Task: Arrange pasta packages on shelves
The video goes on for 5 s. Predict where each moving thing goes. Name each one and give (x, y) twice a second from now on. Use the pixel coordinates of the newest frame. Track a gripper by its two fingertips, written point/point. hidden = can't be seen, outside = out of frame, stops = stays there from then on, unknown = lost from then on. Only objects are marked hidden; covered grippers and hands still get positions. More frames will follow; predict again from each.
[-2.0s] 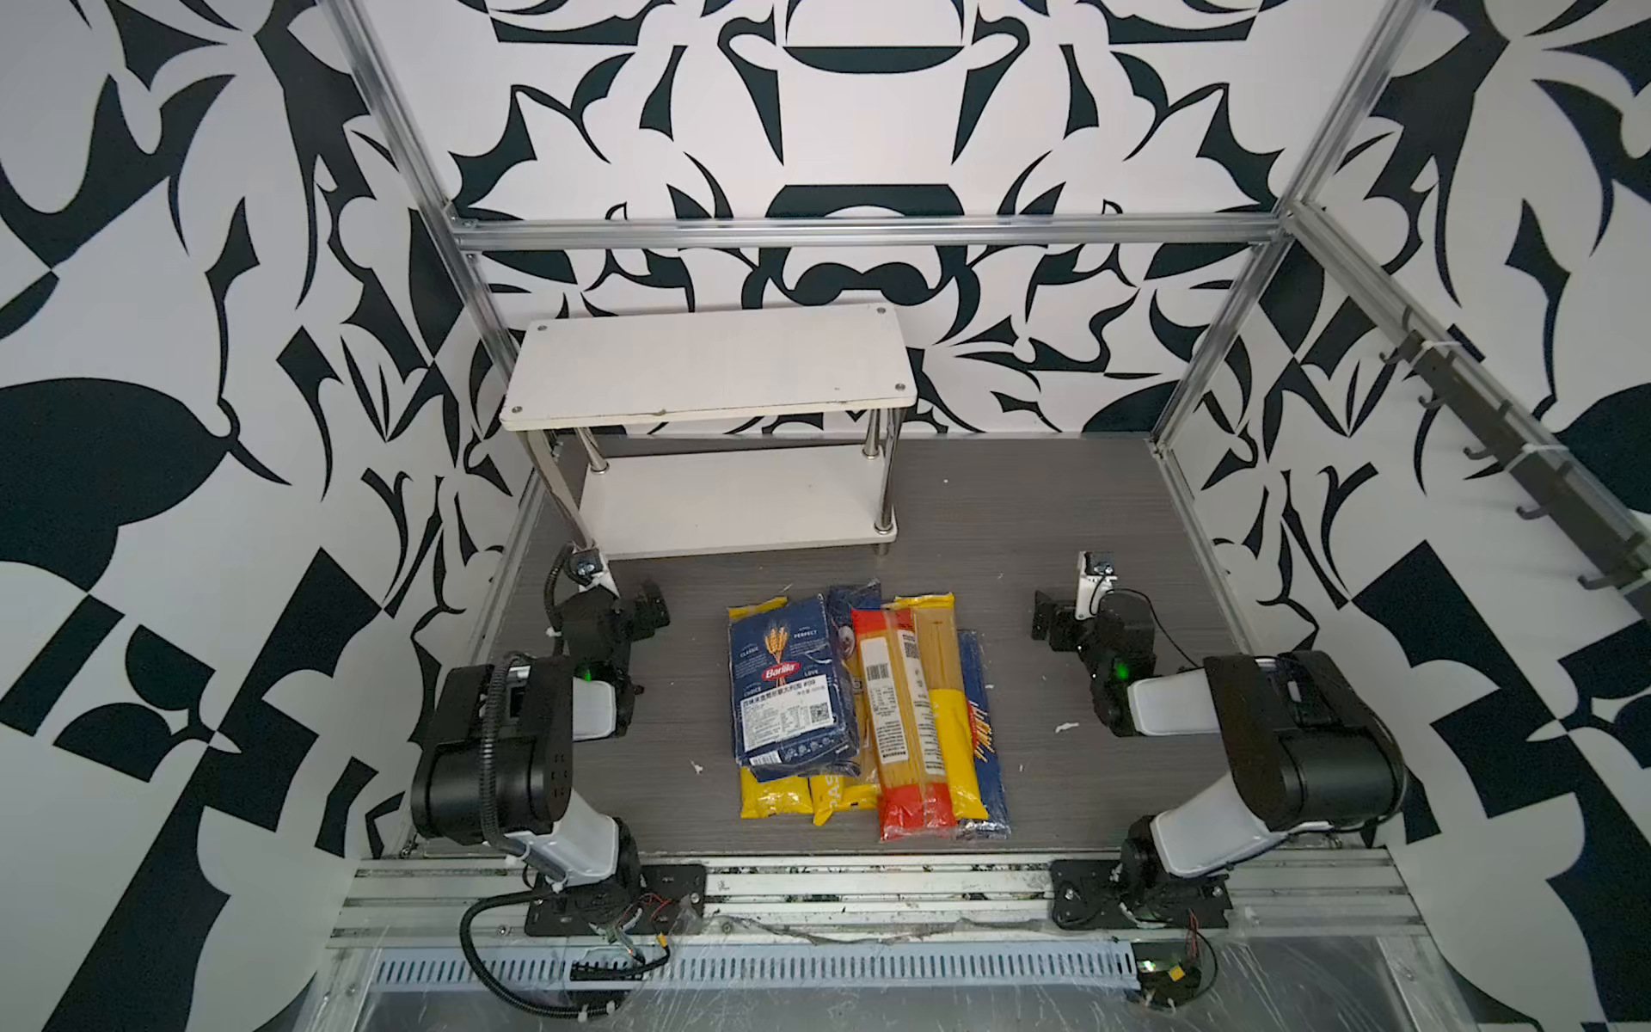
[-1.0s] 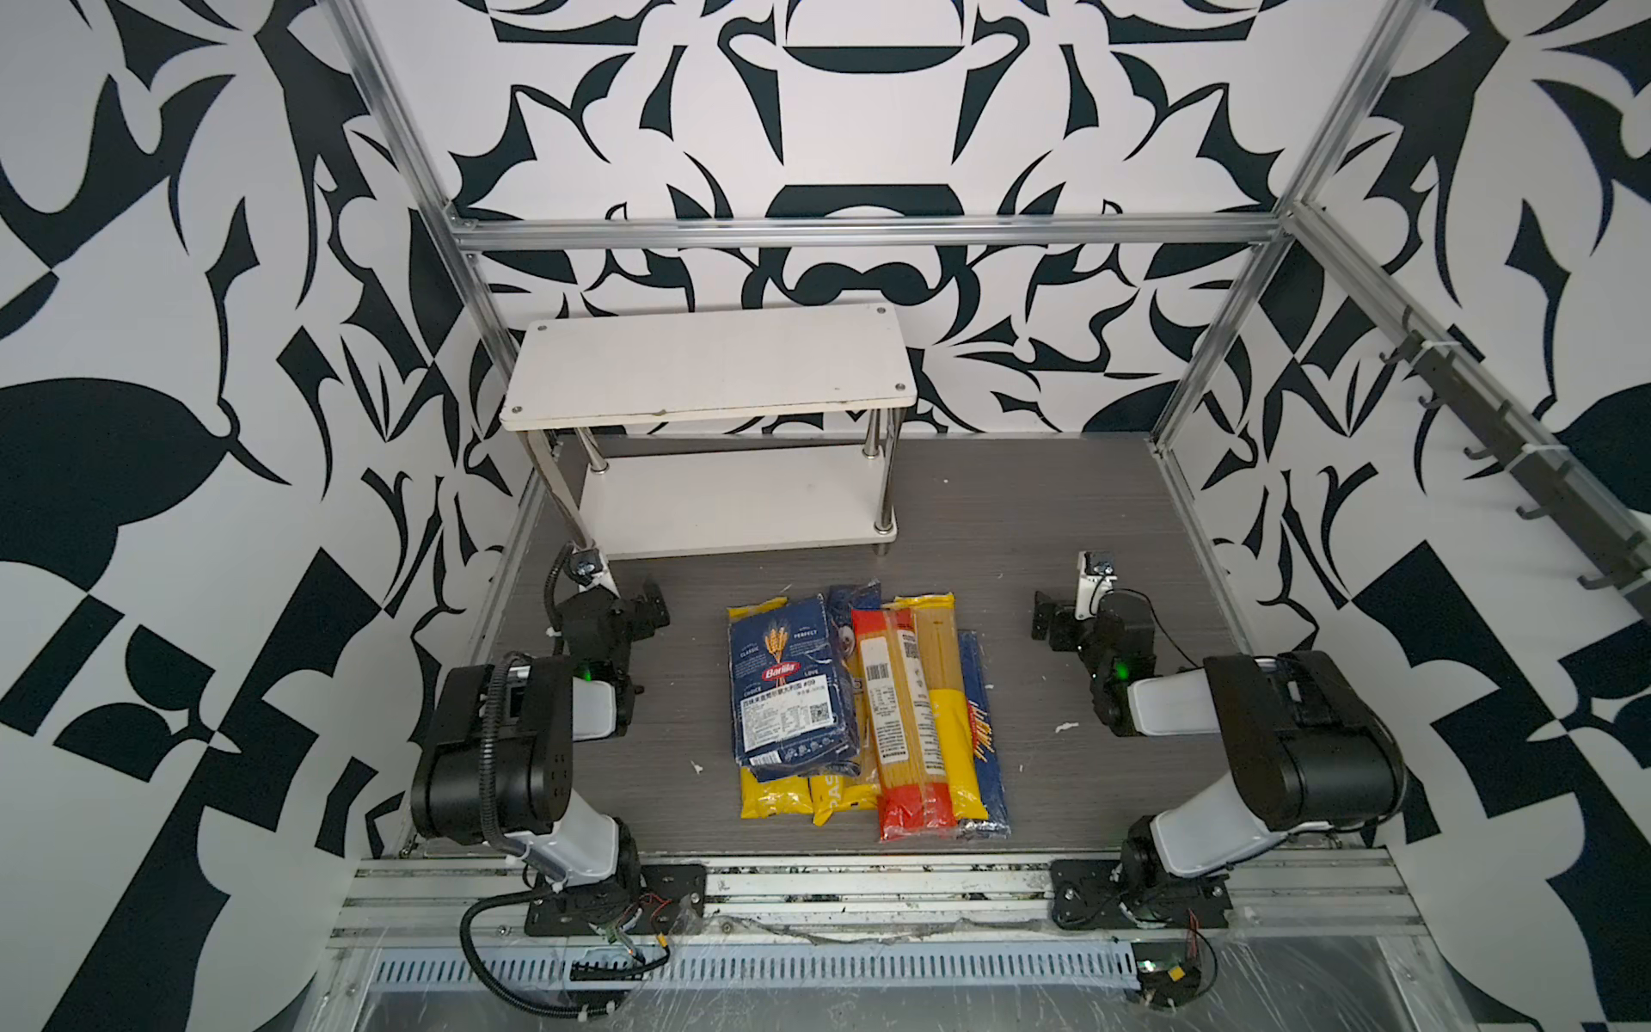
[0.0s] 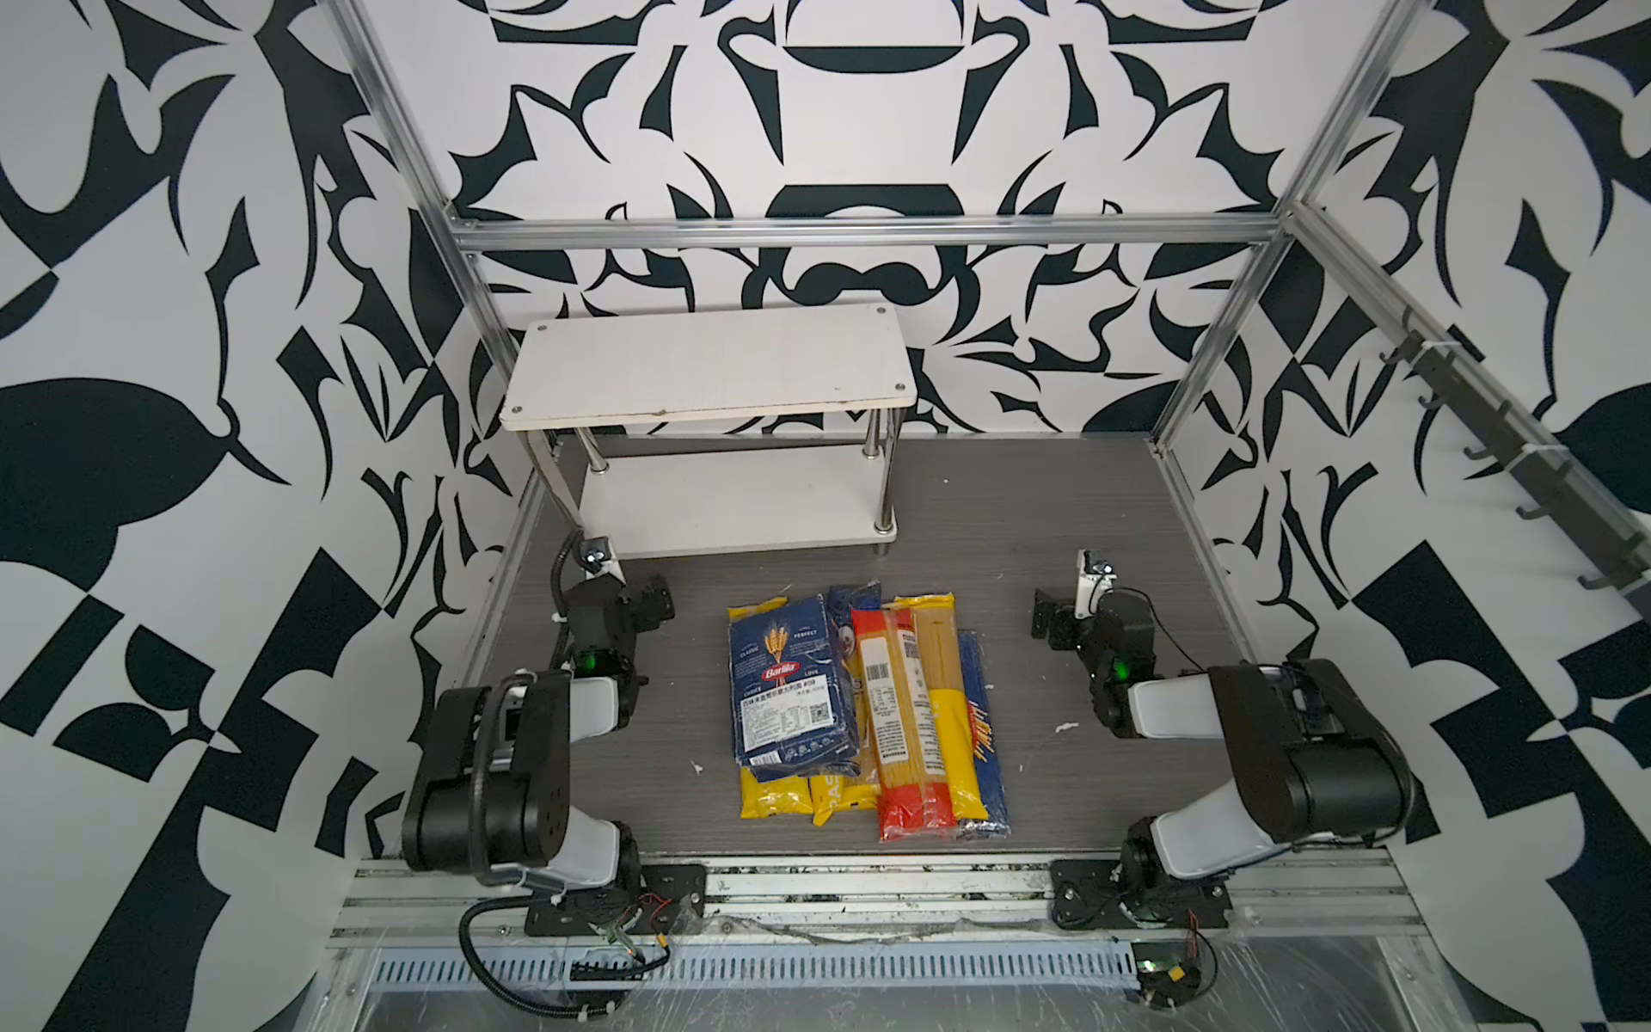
left gripper: (642, 583)/(666, 580) (644, 578)/(670, 591) (658, 604)/(686, 637) (696, 638)/(720, 671) (707, 645)/(727, 679) (727, 643)/(742, 677) (735, 642)/(746, 675) (738, 641)/(745, 672) (735, 631)/(743, 662) (733, 622)/(741, 653) (723, 600)/(744, 631)
right gripper: (1037, 635)/(1040, 593) (1011, 625)/(1013, 581) (983, 622)/(983, 575) (898, 670)/(896, 621) (846, 689)/(846, 642) (811, 699)/(826, 657) (795, 701)/(816, 660) (786, 697)/(810, 659) (781, 680)/(806, 648) stops

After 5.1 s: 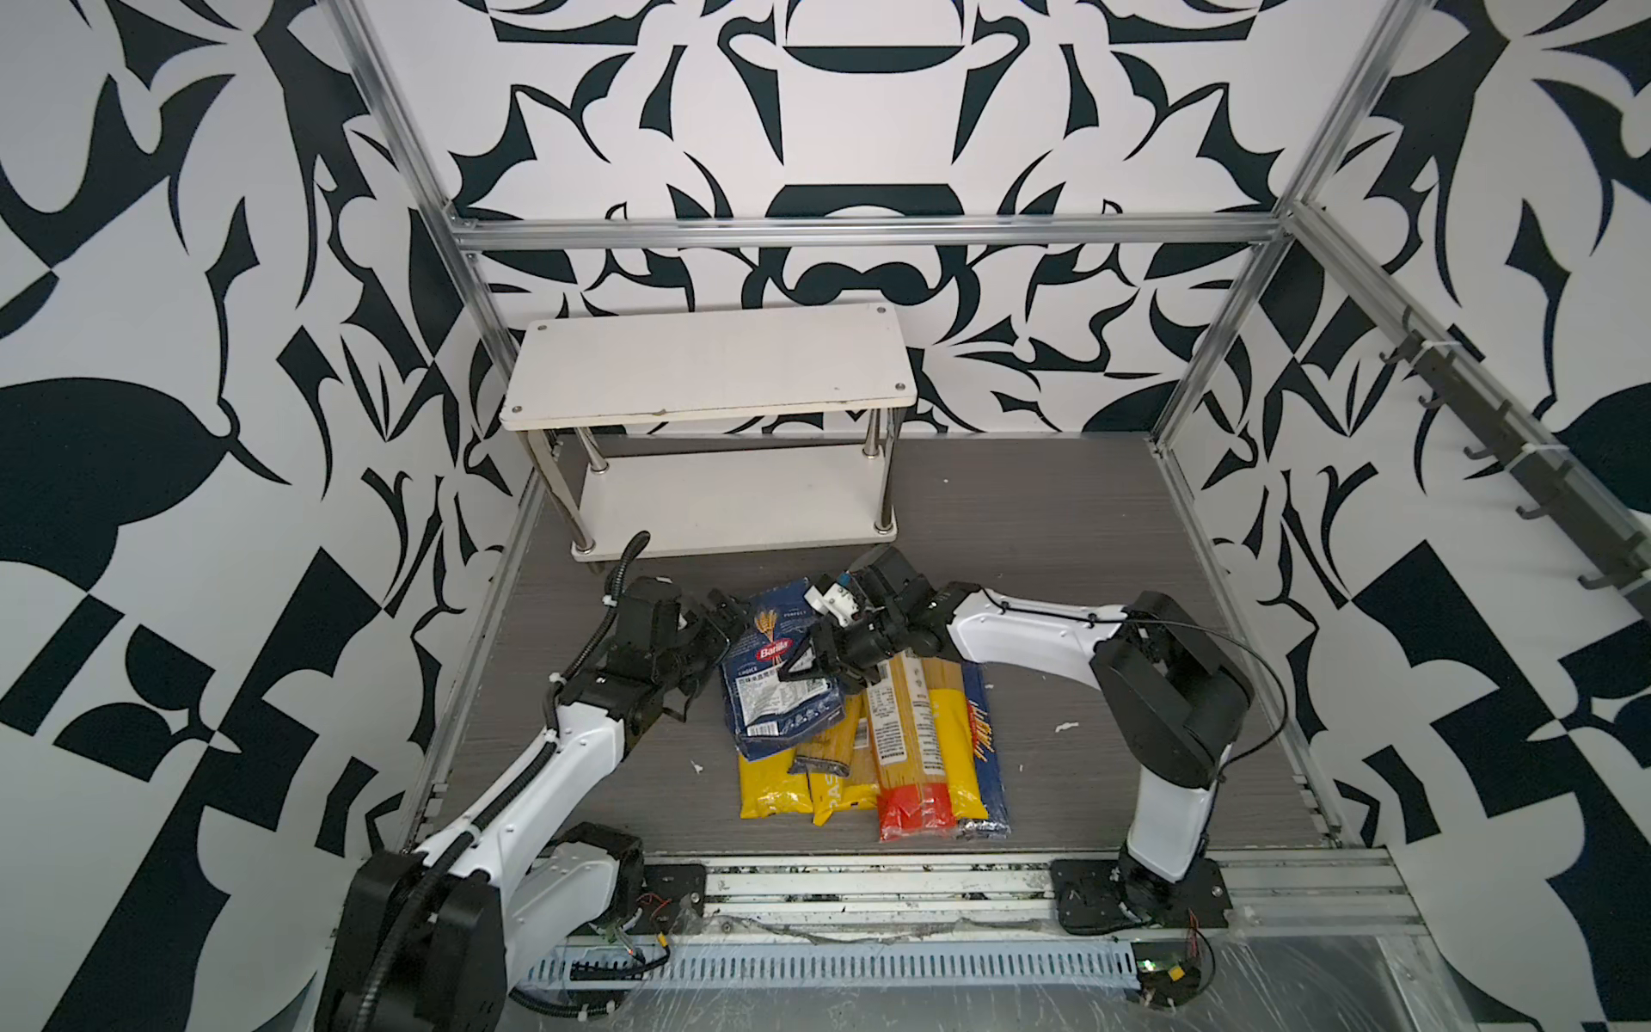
large blue Barilla pasta bag: (784, 668) (810, 668) (838, 676) (854, 673) (861, 539) (868, 416) (871, 340) stops
left gripper: (720, 593)/(746, 624) (704, 578)/(733, 609) (715, 570)/(740, 599) (720, 568)/(746, 593) (721, 556)/(750, 582) (726, 541)/(757, 566) (742, 509)/(775, 535) (740, 499)/(777, 522) (734, 502)/(772, 526) stops
right gripper: (779, 673)/(810, 648) (810, 673)/(843, 655) (843, 686)/(875, 668) (859, 686)/(890, 671) (863, 554)/(893, 539) (868, 433)/(895, 420) (871, 352)/(895, 352) (871, 328)/(898, 339) (889, 315)/(917, 343) (909, 315)/(940, 361) (904, 358)/(933, 382)

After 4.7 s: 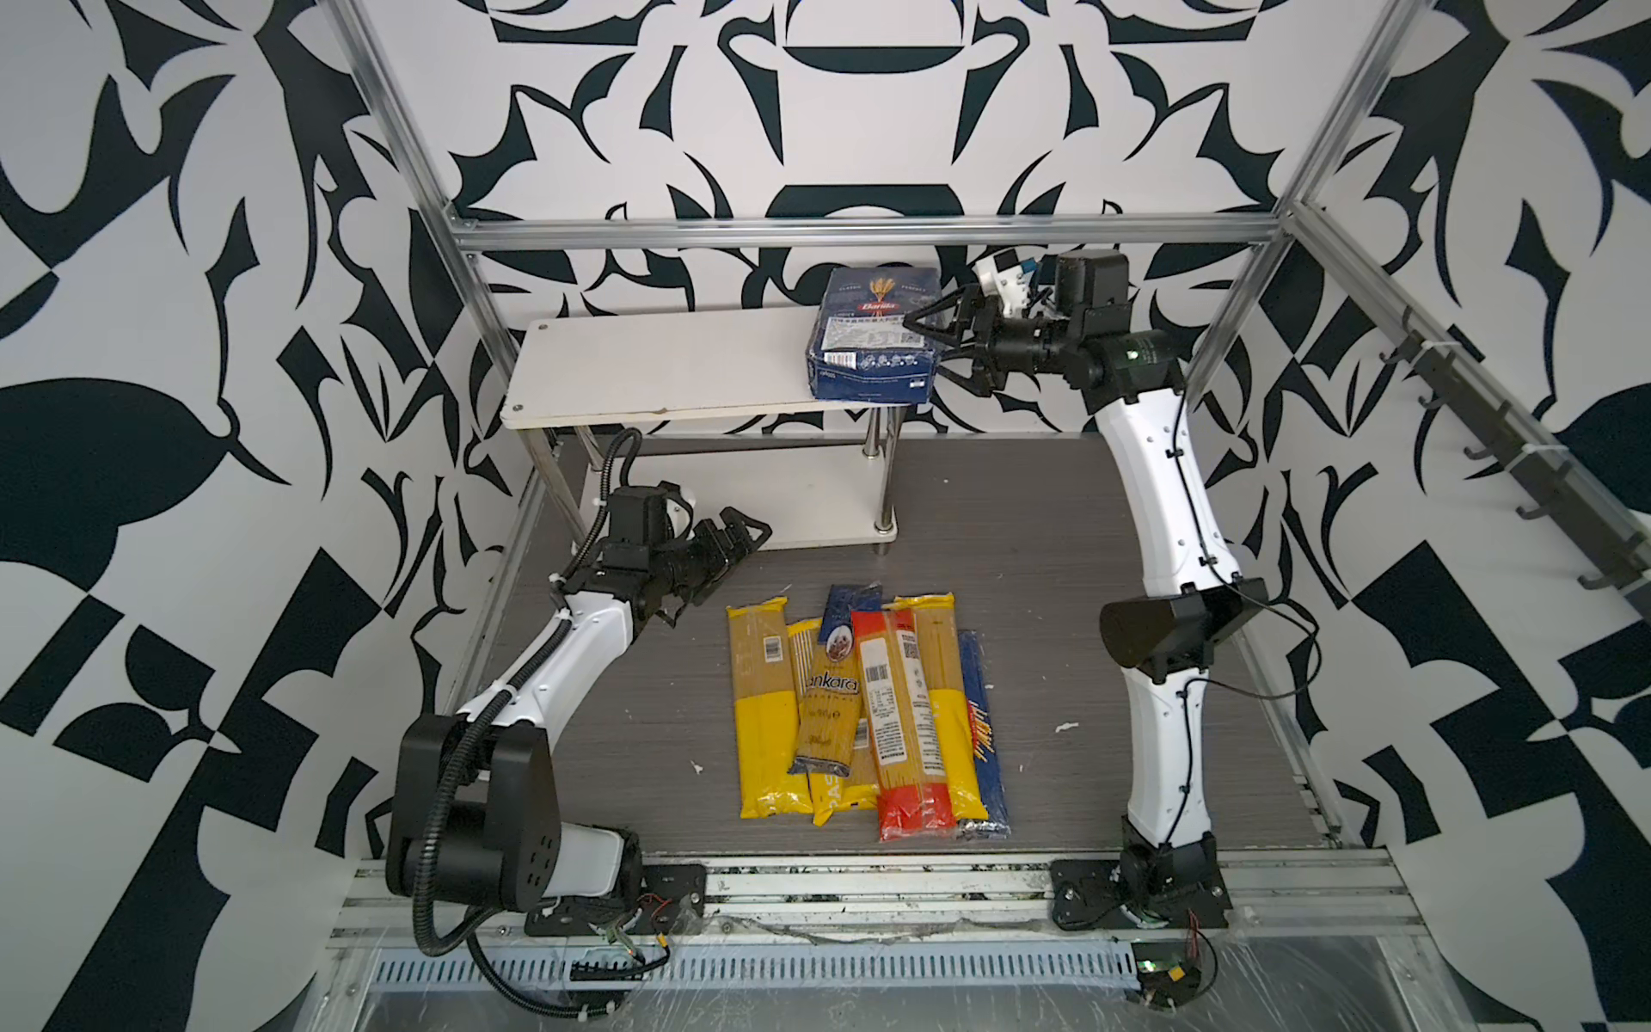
blue and clear spaghetti pack: (833, 679) (833, 679) (833, 679) (833, 679) (833, 679) (833, 679) (833, 679) (829, 675) (798, 686) (752, 698) (729, 680)
left gripper: (730, 508)/(769, 531) (727, 517)/(766, 538) (724, 526)/(763, 545) (745, 558)/(777, 582) (805, 620)/(823, 657) (851, 678)/(832, 698) (861, 705)/(821, 716) (849, 715)/(806, 722) (820, 729)/(773, 733) (779, 737)/(726, 738) (756, 720)/(701, 720)
right gripper: (903, 320)/(934, 364) (905, 383)/(932, 395) (907, 447)/(930, 425) (924, 533)/(939, 489) (964, 631)/(967, 582) (987, 644)/(1001, 600) (1000, 659)/(1020, 617) (999, 664)/(1018, 619) (989, 662)/(1009, 614) (973, 657)/(993, 608) (945, 637)/(969, 588)

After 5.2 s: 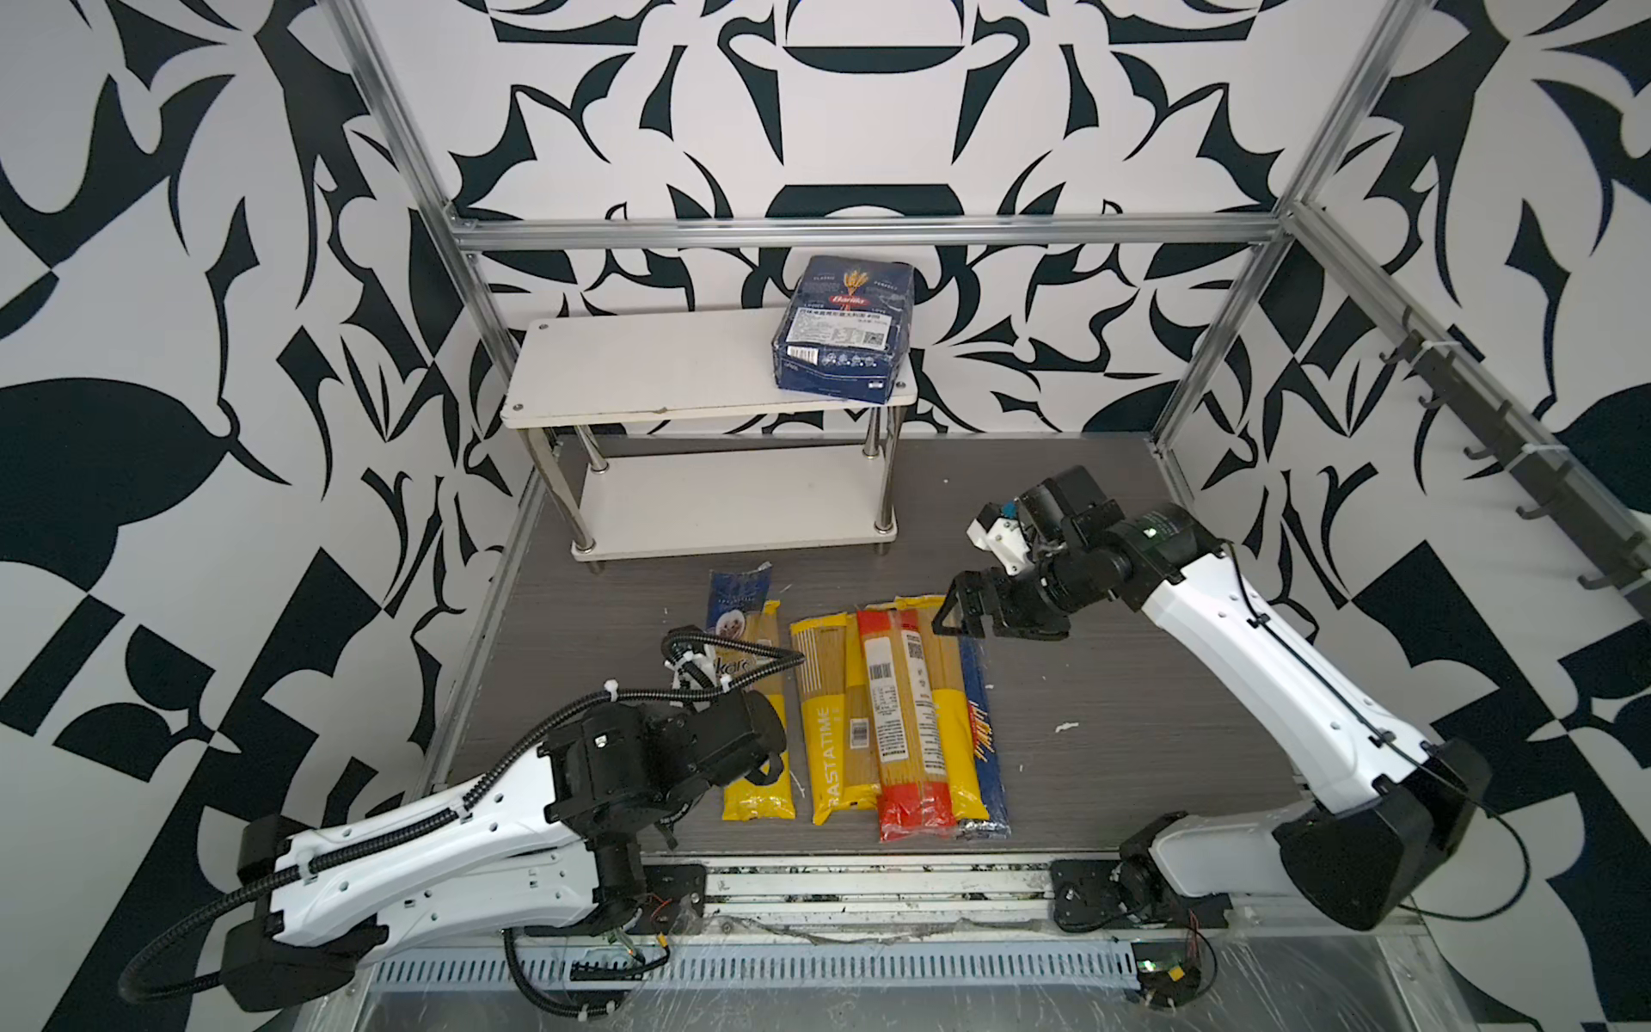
blue and clear spaghetti pack: (727, 668) (727, 611) (704, 560) (668, 467) (669, 402) (683, 366) (704, 357) (726, 353) stops
left gripper: (753, 709)/(697, 709) (751, 655)/(691, 653) (727, 619)/(666, 617) (697, 540)/(635, 539) (700, 464)/(641, 464) (712, 408)/(659, 408) (730, 385)/(690, 367) (748, 366)/(724, 326) (752, 357)/(734, 304) (720, 494)/(702, 440) (768, 665)/(752, 621)
right gripper: (934, 627)/(960, 578) (924, 609)/(952, 557) (924, 604)/(952, 552) (930, 595)/(958, 546) (947, 590)/(979, 544) (962, 582)/(994, 541) (970, 580)/(1001, 537) (978, 578)/(1008, 535) (986, 584)/(1017, 540) (992, 592)/(1021, 548) (999, 608)/(1028, 564)

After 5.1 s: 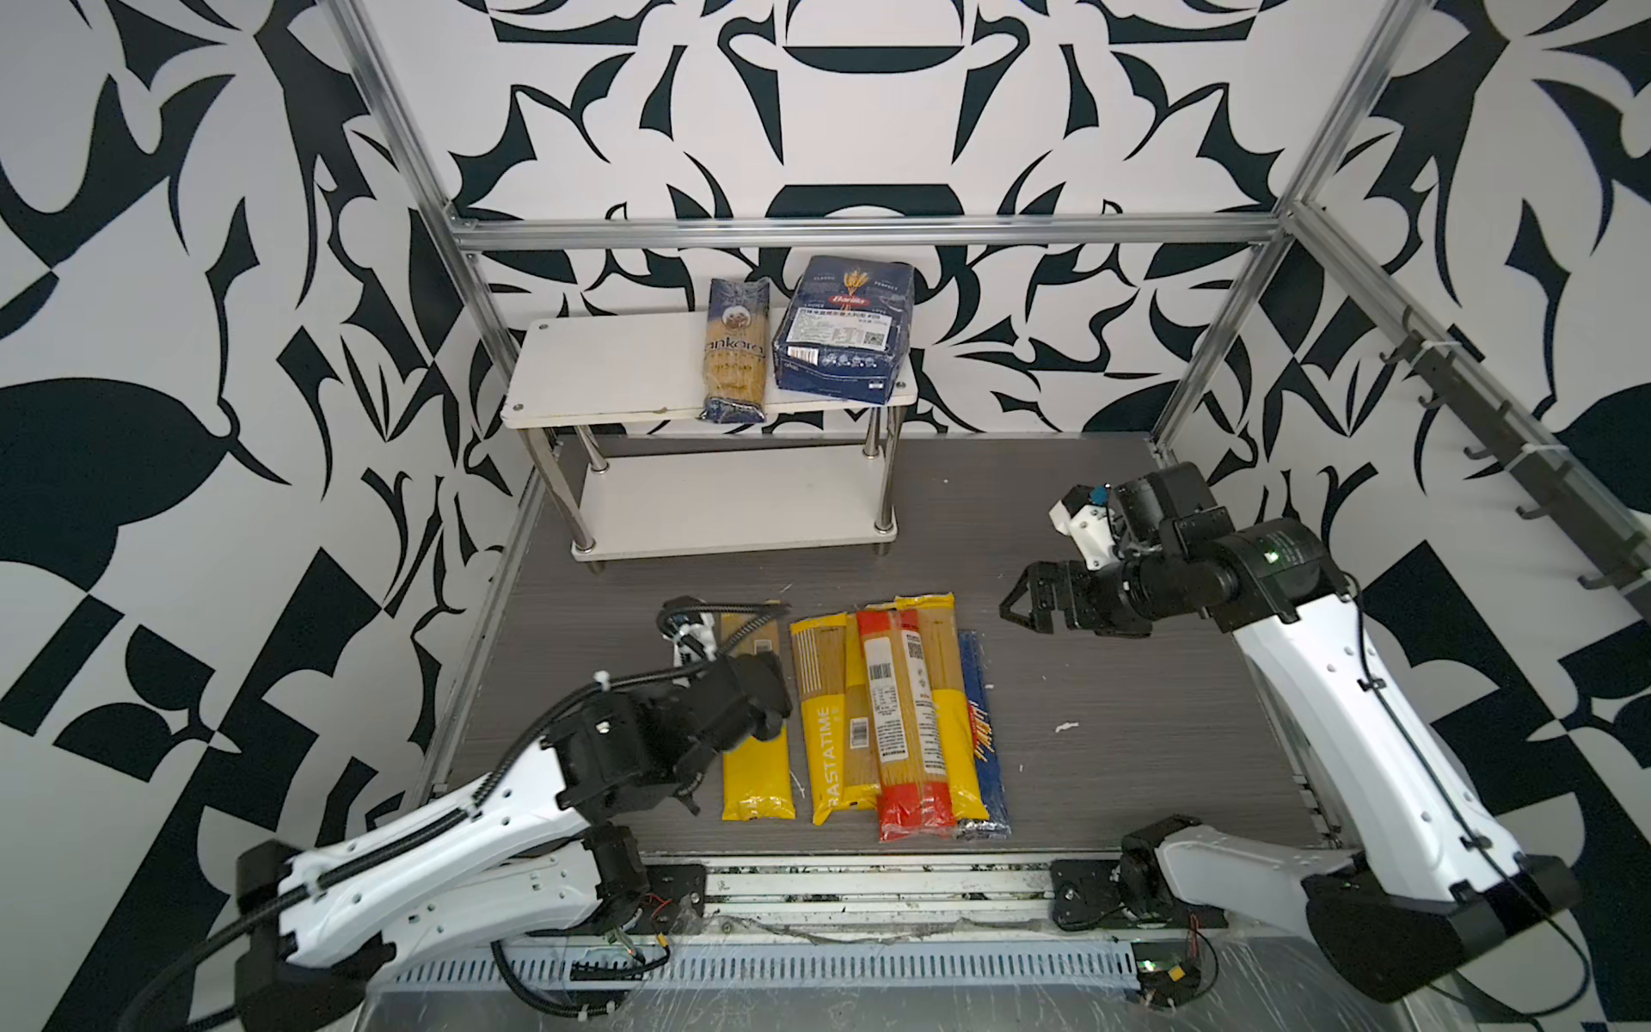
yellow spaghetti pack: (756, 709) (756, 709) (756, 709) (756, 709) (756, 707) (756, 701) (750, 710) (720, 725) (717, 699) (698, 652) (677, 607)
left gripper: (782, 699)/(766, 658) (808, 777)/(743, 761) (800, 779)/(733, 766) (805, 774)/(735, 769) (803, 768)/(743, 769) (794, 763)/(745, 767) (786, 747)/(733, 755) (753, 730)/(699, 738) (748, 697)/(694, 699) (726, 657)/(670, 659) (698, 630)/(643, 631)
right gripper: (1001, 611)/(1029, 568) (1011, 637)/(1042, 596) (1014, 640)/(1045, 599) (1009, 645)/(1042, 601) (1015, 656)/(1051, 615) (1016, 656)/(1053, 614) (1003, 643)/(1040, 599) (988, 622)/(1027, 578) (973, 601)/(1011, 555) (951, 560)/(990, 515) (937, 527)/(976, 481)

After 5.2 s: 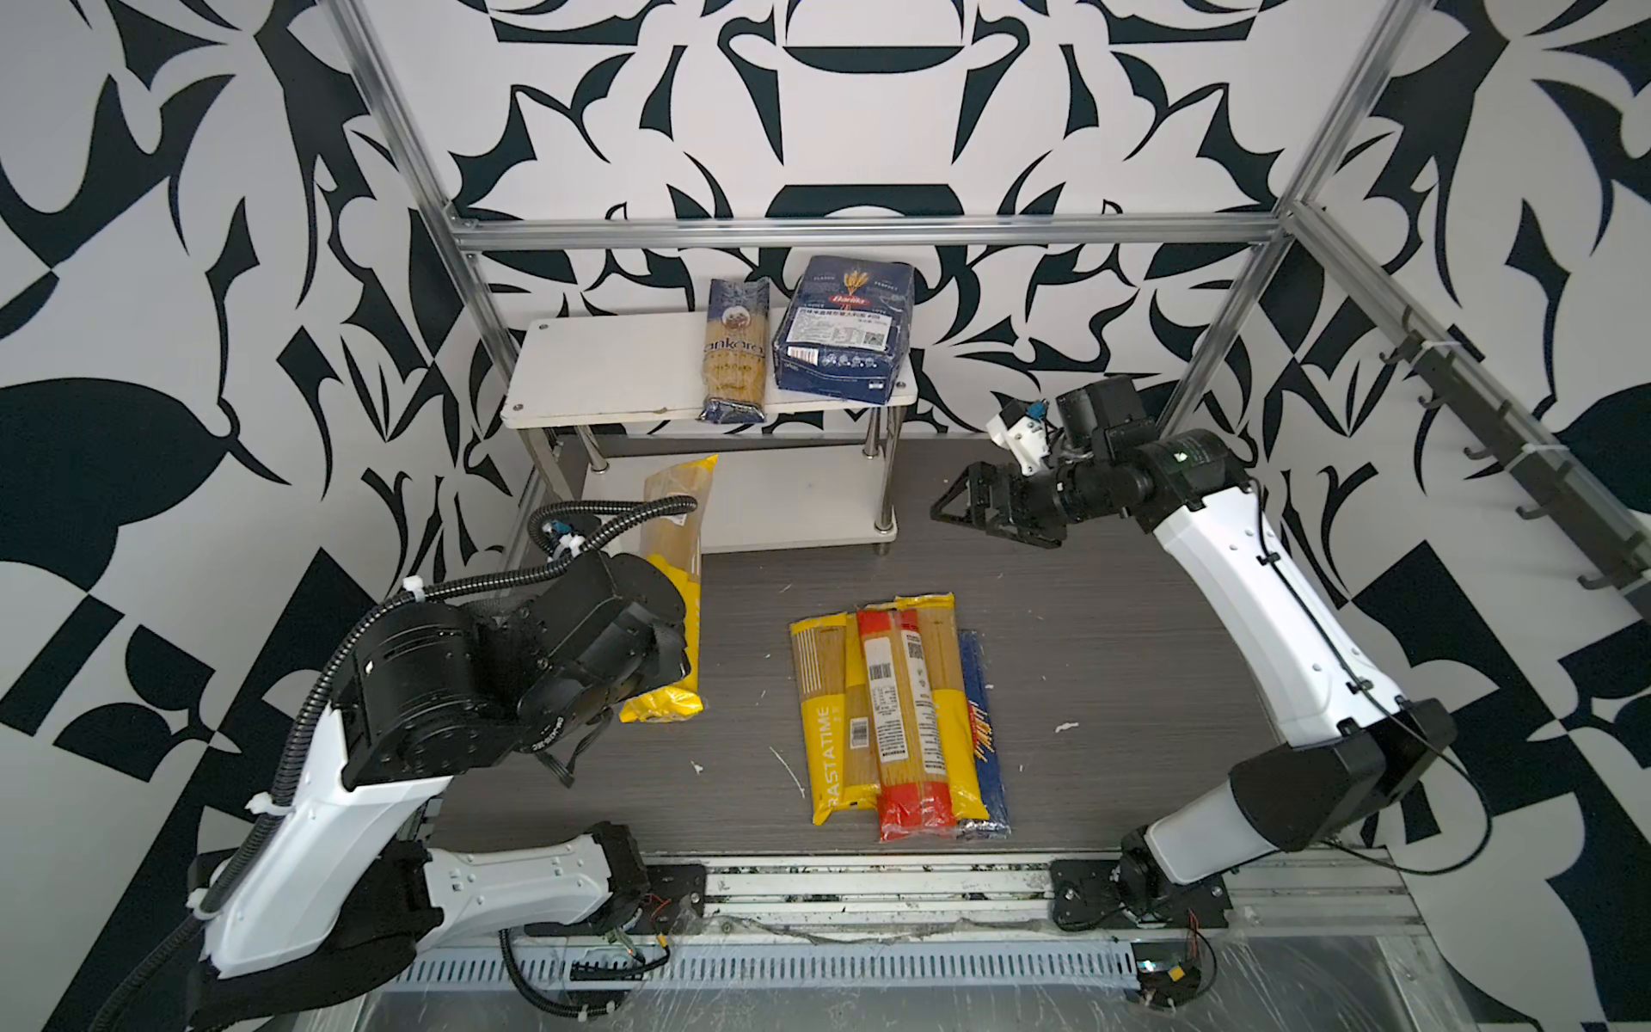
yellow spaghetti pack: (668, 588) (648, 519) (633, 450) (638, 385) (641, 356) (650, 353) (659, 351) (662, 353) stops
left gripper: (686, 619)/(632, 619) (672, 550)/(618, 550) (660, 479)/(607, 479) (657, 409)/(613, 402) (655, 379)/(621, 354) (667, 365)/(633, 333) (679, 351)/(645, 311) (682, 351)/(649, 310) (683, 352)/(649, 311) (686, 350)/(654, 309) (699, 364)/(681, 315)
right gripper: (931, 513)/(970, 467) (936, 509)/(974, 464) (943, 505)/(981, 461) (958, 498)/(995, 456) (961, 491)/(993, 452) (969, 495)/(1002, 455) (976, 500)/(1012, 459) (984, 508)/(1020, 468) stops

